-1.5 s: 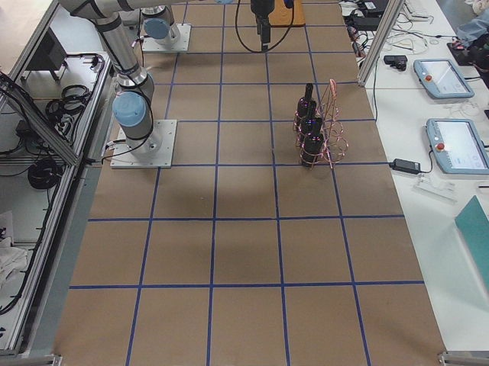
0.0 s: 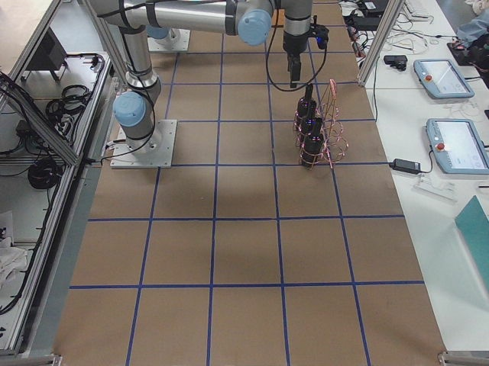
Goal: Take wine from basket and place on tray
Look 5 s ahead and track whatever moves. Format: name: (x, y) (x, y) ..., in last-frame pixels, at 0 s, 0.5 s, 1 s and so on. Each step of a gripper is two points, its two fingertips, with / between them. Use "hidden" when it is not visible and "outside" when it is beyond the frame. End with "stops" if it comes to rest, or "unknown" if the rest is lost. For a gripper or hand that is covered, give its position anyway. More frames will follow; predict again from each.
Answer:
dark wine bottle: (308, 127) (308, 127) (308, 127) (308, 126) (308, 122) (298, 112) (288, 102) (278, 90) (268, 78) (258, 66) (252, 59)
robot's right gripper: (290, 70)/(292, 86) (312, 92)/(316, 108) (312, 100)/(315, 115) (310, 104)/(313, 115) (313, 104)/(314, 110) (318, 84)/(319, 90) (299, 72)/(299, 78) (276, 67)/(276, 72) (270, 50)/(269, 54) (258, 39)/(256, 43) (254, 37)/(252, 41)

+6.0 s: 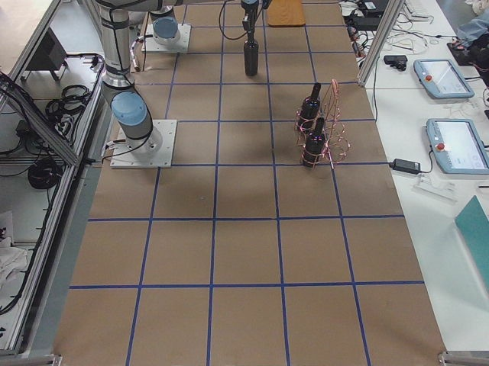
robot's left gripper: outside outside outside outside outside/(257, 3) (253, 9)/(252, 19) (254, 22)/(253, 32) (253, 27)/(252, 36) (252, 29)/(251, 38) (250, 34)/(249, 38) (253, 29)/(252, 33)
robot's right gripper: (252, 33)/(250, 37) (254, 26)/(248, 36) (258, 22)/(253, 33) (264, 35)/(263, 49) (269, 35)/(268, 49) (271, 30)/(272, 45) (269, 27)/(270, 41) (268, 27)/(269, 41) (269, 27)/(269, 41) (273, 26)/(273, 40) (275, 27)/(274, 42)

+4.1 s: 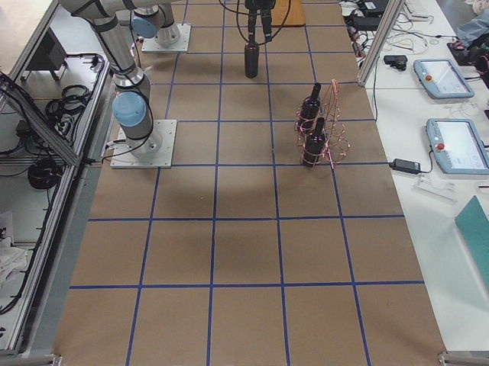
dark wine bottle: (251, 56) (254, 53) (256, 50) (270, 30) (283, 11) (290, 1) stops
robot's left gripper: (252, 30)/(251, 38) (250, 34)/(249, 38) (255, 27)/(254, 30) outside/(272, 1) outside outside outside outside outside outside outside

